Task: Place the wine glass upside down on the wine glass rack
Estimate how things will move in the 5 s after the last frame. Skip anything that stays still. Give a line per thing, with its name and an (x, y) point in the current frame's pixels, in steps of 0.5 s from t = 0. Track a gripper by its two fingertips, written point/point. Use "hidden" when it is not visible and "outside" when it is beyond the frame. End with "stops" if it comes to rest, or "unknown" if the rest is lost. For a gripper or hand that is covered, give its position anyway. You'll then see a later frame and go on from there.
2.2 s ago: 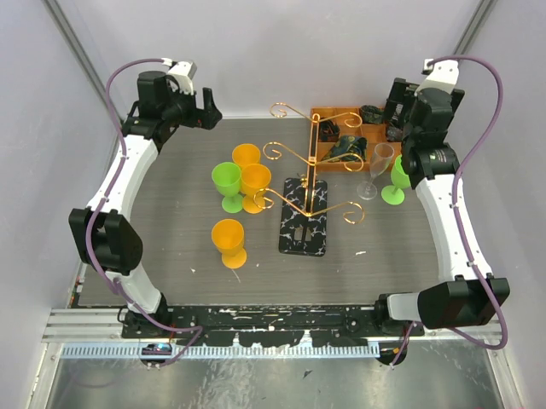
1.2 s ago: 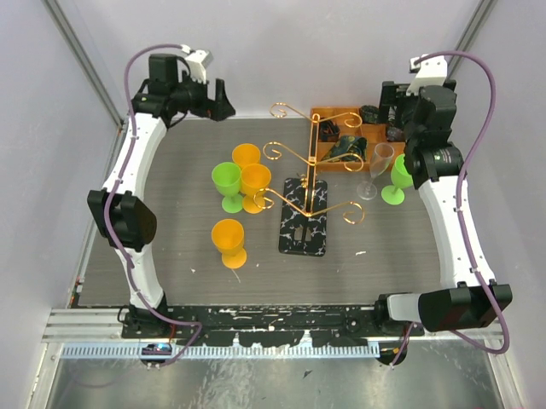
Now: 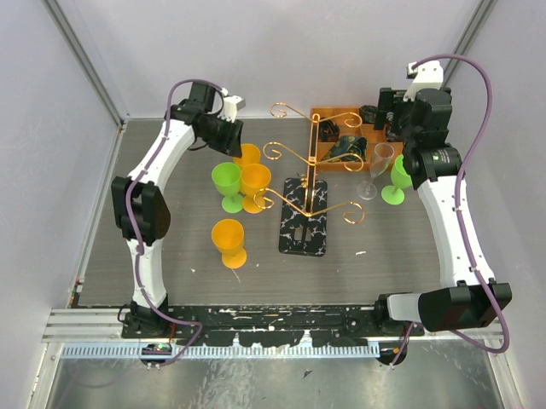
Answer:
orange plastic goblet: (247, 166) (247, 166) (246, 166) (244, 163) (227, 131) (232, 72) (256, 45) (268, 47) (274, 53) (277, 55) (278, 58)
orange plastic goblet: (255, 187) (255, 187) (255, 187) (259, 191) (264, 194) stops
robot's left gripper: (231, 151)/(240, 155) (235, 147)/(235, 147) (233, 147)/(237, 148) (237, 153)/(237, 153) (208, 114)/(208, 114) (196, 49)/(196, 49) (244, 46)/(244, 46) (246, 51)/(246, 51) (253, 58)/(253, 58) (254, 58)/(254, 58) (258, 62)/(258, 62)
robot's right gripper: (384, 110)/(422, 110) (386, 110)/(423, 111) (385, 113)/(422, 113) (385, 113)/(422, 113) (372, 110)/(407, 111) (343, 86)/(364, 97) (310, 51)/(313, 66) (301, 37)/(298, 48) (280, 38)/(278, 48) (280, 38)/(280, 43) (283, 38)/(282, 41)

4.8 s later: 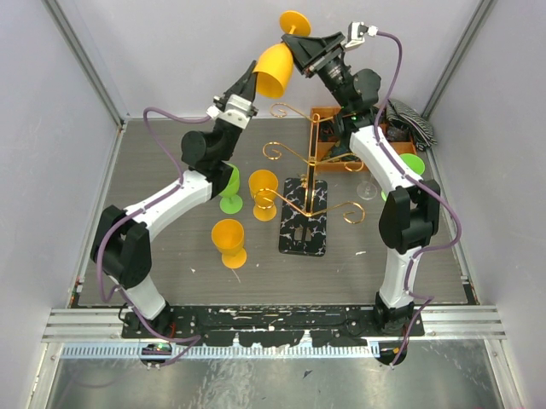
orange plastic goblet: (279, 57) (276, 59) (308, 57) (365, 92) (387, 147) (379, 168) (367, 166) (358, 163) (352, 159) (348, 147) (342, 146)
robot's left gripper: (258, 62)/(258, 62) (253, 60)/(264, 65) (242, 86)/(268, 101) (197, 51)/(230, 58) (206, 64)/(236, 70) (206, 64)/(236, 70) (203, 66)/(234, 71) (202, 70)/(232, 75) stops
robot's right gripper: (282, 37)/(281, 42) (282, 40)/(282, 42) (316, 34)/(318, 35) (375, 70)/(380, 70) (393, 132)/(397, 131) (383, 154)/(387, 154) (369, 150)/(373, 149) (356, 147)/(360, 146) (351, 145)/(354, 143) (346, 134)/(349, 132) (342, 133)/(344, 131)

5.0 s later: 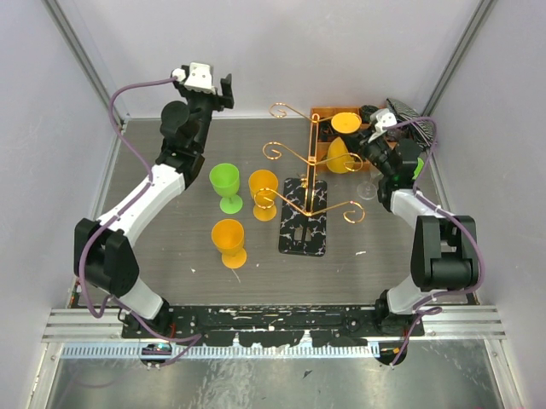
orange plastic goblet: (341, 146) (340, 141) (347, 135) (352, 136) (353, 137) (352, 139) (358, 141) (363, 142) stops
gold wine glass rack with black base: (310, 186) (317, 186) (320, 182) (321, 181) (321, 182) (321, 183) (321, 184) (323, 186) (327, 187) stops
robot's right gripper: (342, 132)/(344, 131) (339, 127)/(342, 125) (349, 119)/(352, 118) (354, 118)/(357, 117) (355, 127)/(359, 126) (351, 132)/(363, 128) (354, 130)/(372, 124) (363, 138)/(385, 132) (369, 145)/(396, 138) (366, 129)/(393, 123) (343, 110)/(369, 103)

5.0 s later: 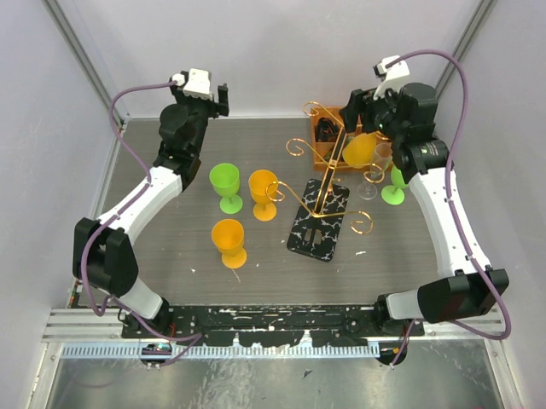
orange plastic goblet: (365, 142) (365, 142) (365, 142) (356, 137) (343, 130) (333, 125) stops
gold wine glass rack with black base: (328, 187) (328, 187) (328, 187) (325, 185) (320, 182) stops
robot's left gripper: (195, 78)/(225, 83) (194, 79)/(224, 84) (191, 78)/(221, 83) (187, 81)/(217, 85) (185, 83)/(215, 88) (183, 83)/(213, 87) (184, 80)/(214, 83) (193, 73)/(223, 77) (199, 74)/(227, 79) stops
robot's right gripper: (343, 111)/(368, 104) (333, 132)/(357, 128) (325, 138)/(348, 135) (310, 135)/(331, 130) (291, 132)/(312, 126) (285, 132)/(308, 123) (304, 121)/(333, 112) (385, 138)/(415, 141) (393, 157)/(414, 160) (389, 151)/(408, 154) (394, 152)/(398, 153)

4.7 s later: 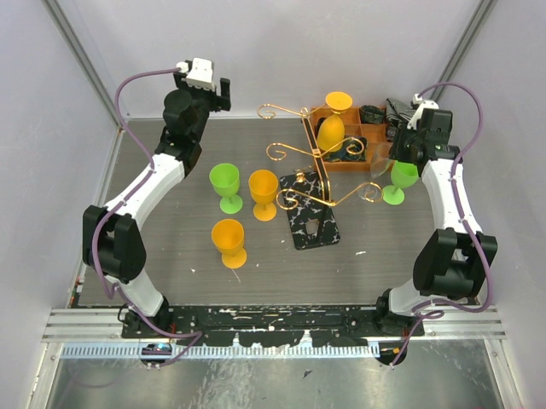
clear champagne flute: (376, 170) (377, 169) (386, 154) (407, 117) (396, 78) (335, 62) (277, 67) (253, 77) (243, 85) (243, 79) (235, 82)
robot's left gripper: (199, 75)/(228, 80) (199, 75)/(227, 80) (196, 66)/(227, 72) (188, 58)/(221, 58) (201, 74)/(226, 60) (215, 73)/(230, 50) (226, 79)/(226, 54) (230, 75)/(227, 59) (231, 74)/(228, 59) (227, 78)/(223, 62) (226, 75)/(223, 63)
robot's right gripper: (391, 152)/(401, 154) (395, 153)/(396, 153) (400, 140)/(402, 140) (433, 107)/(435, 107) (439, 70)/(441, 70) (359, 60)/(361, 59) (299, 75)/(301, 74) (273, 85)/(276, 84) (261, 91)/(263, 89) (263, 88)/(265, 86) (254, 93)/(256, 91)

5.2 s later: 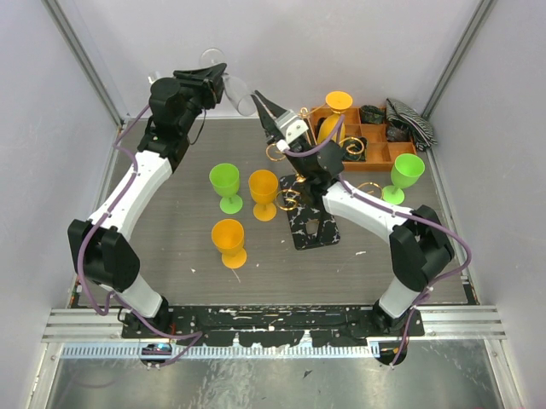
clear champagne flute: (231, 84) (229, 77) (195, 58) (221, 106) (237, 123) (244, 130) (255, 135) (267, 133) (262, 132) (256, 133) (258, 135)
robot's left gripper: (226, 73)/(224, 65) (223, 64)/(222, 61) (190, 39)/(190, 37) (219, 89)/(221, 89) (233, 114)/(235, 115) (245, 119)/(247, 120) (261, 128)/(263, 129) (273, 120)/(274, 122) (267, 119)/(269, 120) (259, 119)/(261, 120) (260, 122)/(261, 123)
robot's right gripper: (252, 93)/(254, 91) (246, 96)/(253, 90) (252, 102)/(280, 80) (274, 103)/(307, 80) (278, 114)/(309, 90) (278, 115)/(309, 91) (280, 119)/(311, 95) (282, 119)/(314, 95) stops

